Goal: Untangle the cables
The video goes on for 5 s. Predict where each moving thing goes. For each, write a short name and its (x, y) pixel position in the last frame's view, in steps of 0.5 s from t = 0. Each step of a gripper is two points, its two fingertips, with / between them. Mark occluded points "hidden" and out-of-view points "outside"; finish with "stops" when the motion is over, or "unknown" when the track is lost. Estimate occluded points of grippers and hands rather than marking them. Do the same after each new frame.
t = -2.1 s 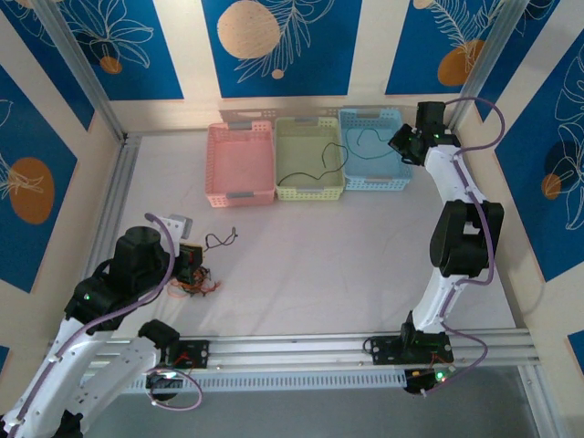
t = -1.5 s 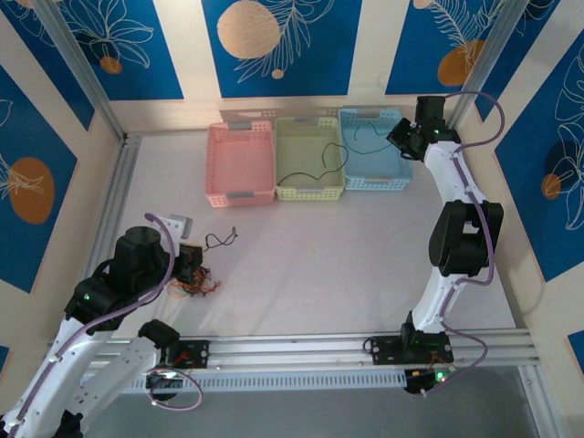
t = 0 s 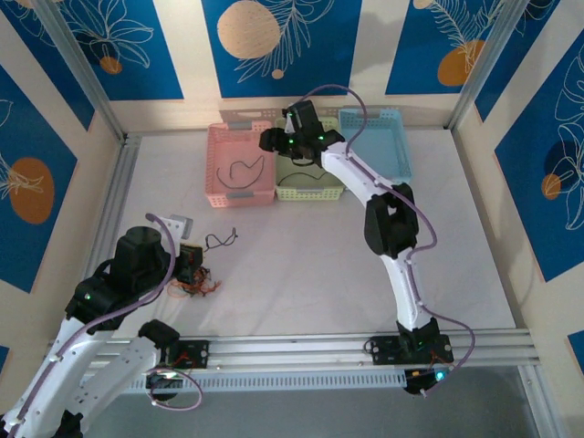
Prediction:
short black cable: (220, 240) (229, 244) (238, 250) (241, 251) (245, 251) (308, 205) (364, 161) (383, 151) (390, 167) stops
orange cable: (190, 286) (190, 286) (190, 286) (190, 286) (190, 286) (190, 286) (190, 286) (190, 286) (190, 286) (204, 285) (239, 283)
orange cable: (201, 287) (201, 287) (201, 287) (201, 287) (201, 287) (201, 287) (201, 287) (201, 287) (201, 287) (215, 287) (249, 289)
tangle of black and green cables: (195, 279) (195, 279) (195, 279) (195, 279) (195, 279) (195, 279) (195, 279) (195, 279) (195, 279) (210, 279) (246, 280)
robot's left gripper: (201, 248)/(202, 248) (211, 250)/(211, 251) (220, 254)/(220, 254) (222, 255)/(222, 255) (221, 253)/(222, 254) (209, 248)/(225, 257) (205, 247)/(223, 256) (203, 246)/(222, 254) (192, 246)/(212, 248) (197, 269)/(212, 264) (206, 276)/(213, 274)
robot's right gripper: (262, 143)/(277, 146) (262, 207)/(277, 200) (241, 255)/(255, 241) (245, 253)/(246, 252) (252, 253)/(252, 252) (273, 239)/(274, 238) (382, 175)/(383, 175) (377, 134)/(389, 145) (342, 176)/(360, 183) (339, 241)/(357, 241) (354, 243)/(370, 247)

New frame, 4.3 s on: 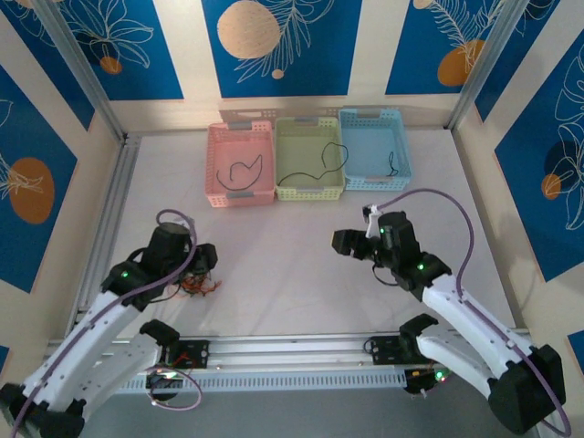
orange cable: (190, 286) (225, 284) (260, 282) (296, 280) (294, 278) (291, 277) (291, 276) (291, 276) (291, 277) (291, 275) (293, 266)
orange cable: (201, 287) (235, 288) (269, 290) (304, 291) (302, 289) (301, 288) (300, 287) (300, 287) (301, 288) (300, 287) (300, 278)
tangle of black and green cables: (195, 279) (232, 280) (268, 280) (305, 281) (303, 280) (301, 279) (300, 278) (300, 278) (300, 279) (299, 277) (300, 267)
robot's left gripper: (194, 255)/(212, 252) (197, 277)/(213, 272) (245, 272)/(246, 272) (301, 276)/(311, 282) (282, 267)/(297, 274) (255, 275)/(270, 277) (255, 277)/(270, 279) (256, 276)/(271, 278) (256, 277)/(271, 278) (256, 277)/(271, 278) (264, 274)/(277, 276)
robot's right gripper: (335, 235)/(352, 236) (347, 244)/(365, 246) (358, 242)/(373, 247) (360, 241)/(374, 247) (349, 246)/(362, 250) (303, 254)/(317, 252) (302, 262)/(313, 259) (299, 266)/(312, 262) (298, 270)/(311, 265) (303, 271)/(306, 270) (313, 250)/(313, 250)

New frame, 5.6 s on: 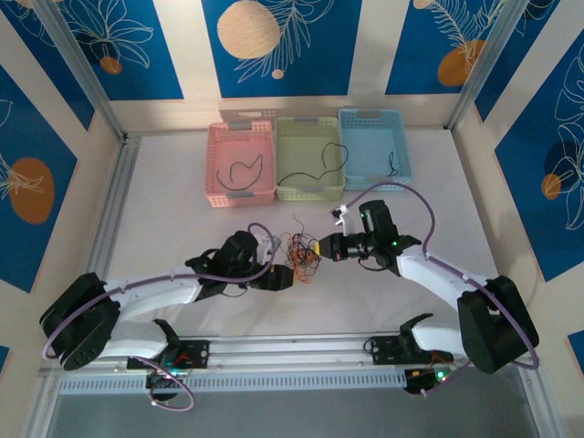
orange cable: (299, 252) (299, 251) (298, 251) (294, 252) (278, 255) (269, 242) (275, 246) (286, 256) (296, 265) (293, 267) (286, 266)
orange cable: (301, 262) (303, 261) (303, 261) (300, 262) (287, 256) (277, 243) (283, 246) (291, 253) (300, 260) (298, 262) (293, 262)
tangle of black and green cables: (302, 251) (303, 250) (303, 249) (301, 250) (293, 258) (291, 251) (295, 251) (301, 253) (308, 255) stops
robot's left gripper: (284, 278)/(296, 279) (295, 272)/(301, 272) (296, 269)/(302, 270) (293, 270)/(294, 270) (254, 269)/(255, 269) (223, 254)/(223, 254) (181, 239)/(182, 239) (249, 269)/(255, 270) (283, 279)/(294, 282) (277, 275)/(287, 278) (280, 275)/(280, 275)

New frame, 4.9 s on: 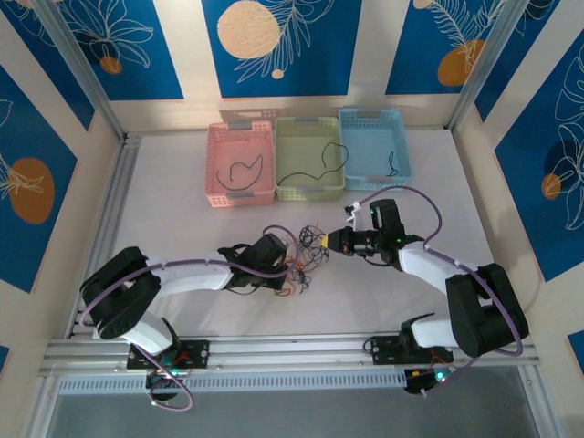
orange cable: (290, 269) (269, 255) (231, 243) (199, 236) (209, 230) (223, 233) (232, 240) (237, 242) stops
orange cable: (296, 263) (281, 258) (266, 258) (260, 261) (270, 258) (286, 246) (292, 237) stops
tangle of black and green cables: (308, 255) (301, 255) (299, 255) (301, 256) (304, 256) (317, 258) (328, 261) stops
robot's left gripper: (281, 277)/(282, 277) (254, 259)/(255, 259) (191, 235)/(192, 235) (139, 221)/(140, 221) (174, 211)/(175, 211) (193, 213)/(194, 213) (201, 218)/(202, 218) (217, 223)/(218, 223) (218, 220)/(219, 220) (216, 221)/(217, 222) (214, 224)/(215, 225)
robot's right gripper: (323, 242)/(323, 242) (323, 243)/(324, 243) (324, 243)/(325, 243) (326, 243)/(326, 243) (327, 243)/(327, 243) (348, 245)/(348, 245) (357, 262)/(359, 265) (368, 239)/(380, 248) (372, 163)/(385, 172) (340, 147)/(353, 153) (338, 149)/(347, 153)

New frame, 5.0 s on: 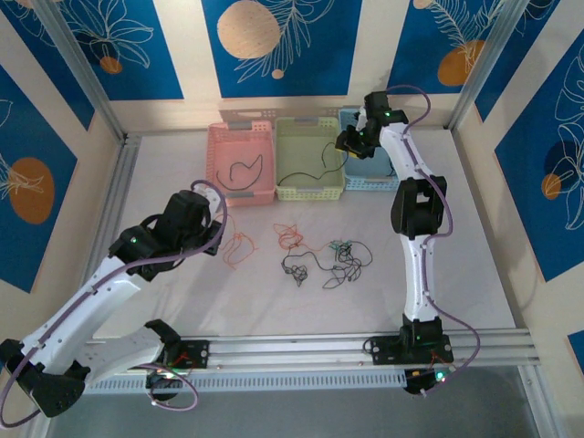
short black cable: (391, 167) (391, 167) (391, 167) (391, 167) (391, 167) (391, 167) (387, 168) (371, 155) (322, 160) (298, 172) (299, 173)
orange cable: (236, 245) (235, 245) (234, 245) (234, 245) (234, 245) (234, 245) (234, 245) (234, 245) (234, 245) (237, 242) (249, 236)
robot's left gripper: (214, 224)/(215, 225) (211, 224)/(212, 224) (210, 224)/(211, 224) (210, 224)/(211, 225) (210, 224)/(211, 225) (210, 224)/(211, 225) (210, 224)/(210, 224) (210, 224)/(211, 225) (210, 224)/(211, 224) (212, 224)/(213, 224) (220, 210)/(221, 210)
robot's right gripper: (338, 149)/(347, 153) (341, 150)/(342, 150) (323, 142)/(334, 145) (370, 151)/(382, 154) (378, 160)/(391, 161) (382, 164)/(395, 165) (386, 166)/(388, 166) (380, 147)/(381, 147) (318, 138)/(318, 138) (298, 151)/(313, 151) (288, 183)/(302, 178)

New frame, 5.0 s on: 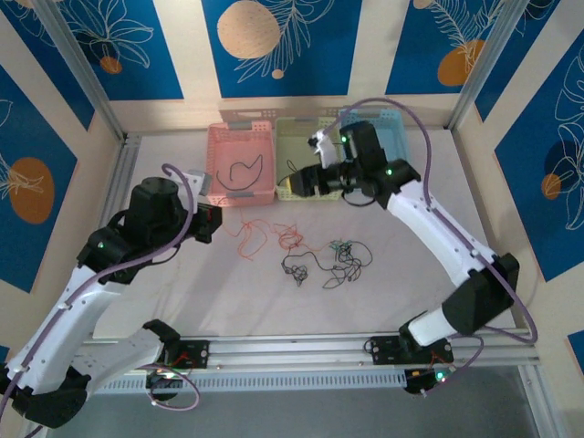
orange cable: (249, 236) (259, 237) (258, 239) (266, 242) (283, 233) (338, 176) (372, 143) (372, 145) (371, 156) (371, 162) (371, 162)
robot's left gripper: (220, 210)/(221, 210) (233, 209)/(233, 210) (234, 211)/(235, 211) (231, 218)/(232, 218) (228, 218)/(234, 220) (204, 219)/(225, 223) (192, 235)/(215, 239) (191, 239)/(214, 244) (195, 239)/(217, 244) (222, 242)/(241, 245) (257, 249)/(273, 250)
robot's right gripper: (288, 184)/(301, 179) (265, 243)/(271, 215) (251, 247)/(251, 226) (254, 235)/(255, 234) (266, 224)/(266, 223) (325, 165)/(326, 165) (378, 117)/(378, 118) (383, 120)/(384, 120) (373, 126)/(387, 132) (333, 179)/(348, 181) (315, 238)/(329, 238)

